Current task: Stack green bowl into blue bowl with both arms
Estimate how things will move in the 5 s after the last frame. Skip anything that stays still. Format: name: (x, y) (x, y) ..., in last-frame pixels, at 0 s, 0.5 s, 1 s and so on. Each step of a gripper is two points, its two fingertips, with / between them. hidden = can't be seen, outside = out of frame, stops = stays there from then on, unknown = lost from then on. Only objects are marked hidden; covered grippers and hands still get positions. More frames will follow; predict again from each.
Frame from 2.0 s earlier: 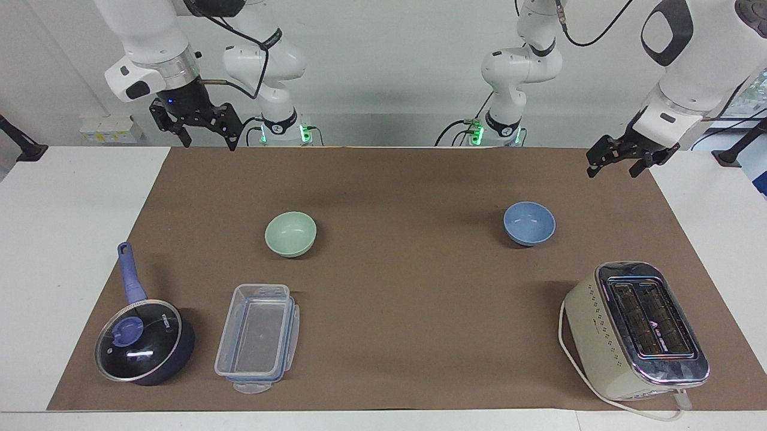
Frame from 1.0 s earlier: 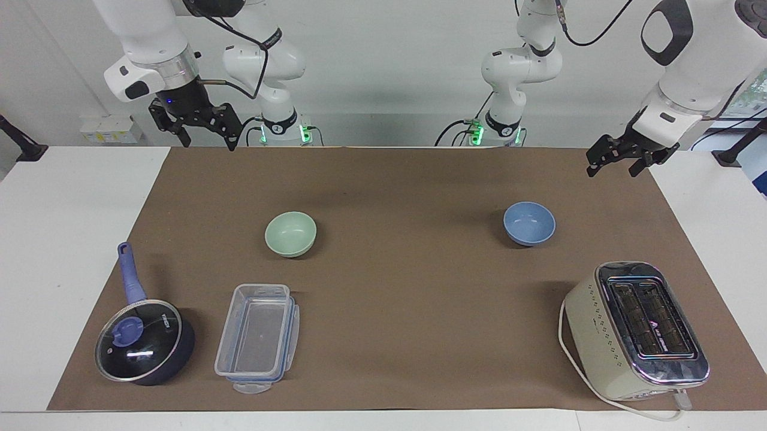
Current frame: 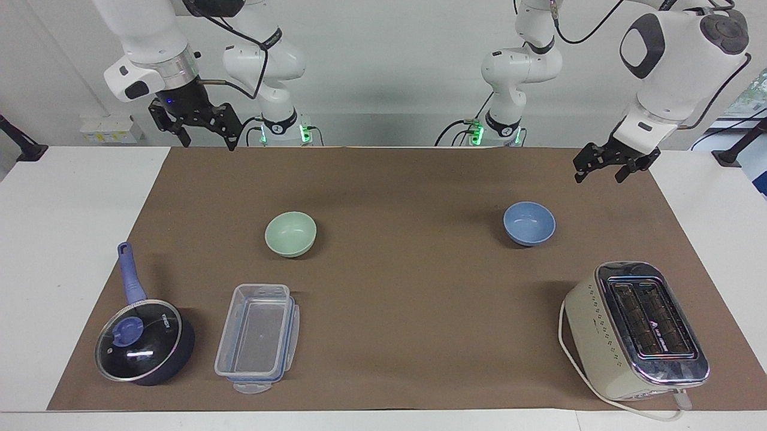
blue bowl: (529, 224) (529, 224) (529, 224) (529, 224) (529, 224) (527, 224) (527, 221) (531, 210) (504, 203) (455, 204) (431, 210)
robot's left gripper: (575, 184)/(612, 183) (564, 197)/(599, 196) (551, 210)/(583, 209) (539, 220)/(569, 219) (531, 226)/(560, 225) (542, 228)/(546, 228) (547, 224)/(549, 224) (552, 212)/(554, 212) (520, 208)/(523, 209) (473, 215)/(475, 216) (449, 221)/(451, 221)

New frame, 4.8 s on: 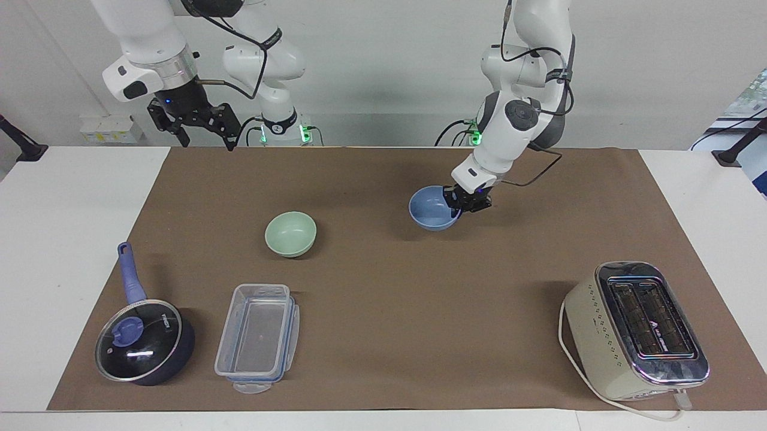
blue bowl: (434, 208) (427, 213) (424, 219) stops
robot's left gripper: (454, 217)/(456, 218) (440, 226)/(443, 226) (431, 226)/(455, 231) (463, 228)/(495, 232) (524, 225)/(559, 225) (579, 192)/(619, 193) (593, 173)/(636, 174) stops
robot's right gripper: (188, 144)/(230, 148) (187, 144)/(230, 148) (187, 144)/(229, 148) (187, 144)/(229, 148) (187, 144)/(229, 148) (195, 165)/(236, 168) (222, 210)/(258, 211) (244, 234)/(277, 234) (250, 241)/(281, 241) (260, 243)/(276, 242) (271, 241)/(273, 241)

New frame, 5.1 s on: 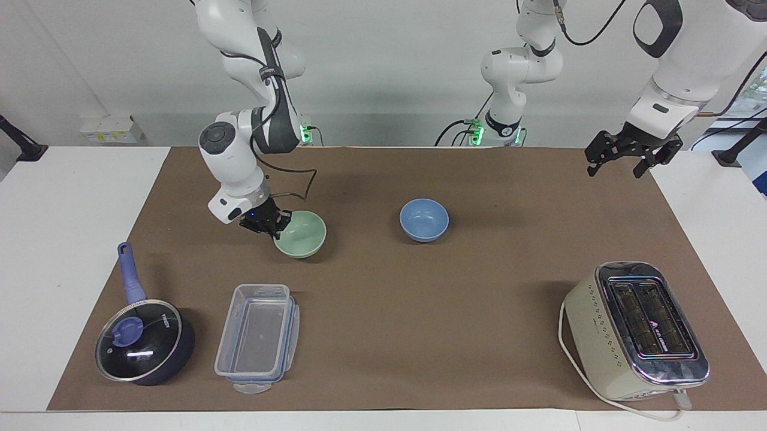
green bowl: (300, 235) (346, 217) (396, 204) (423, 204) (425, 212) stops
robot's right gripper: (275, 238)/(277, 238) (322, 221)/(323, 221) (370, 209)/(372, 208) (398, 209)/(399, 208) (400, 216)/(402, 216) (399, 221)/(401, 221) (399, 221)/(401, 221) (390, 222)/(412, 219) (348, 217)/(384, 216) (264, 212)/(300, 217) (194, 177)/(233, 182)

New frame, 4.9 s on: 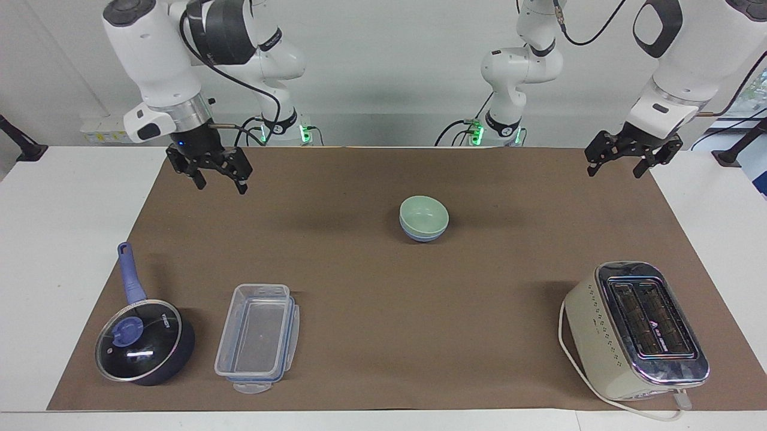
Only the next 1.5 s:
robot's right gripper: (203, 186)/(242, 190) (171, 146)/(212, 152) (174, 147)/(216, 154) (179, 146)/(221, 152)

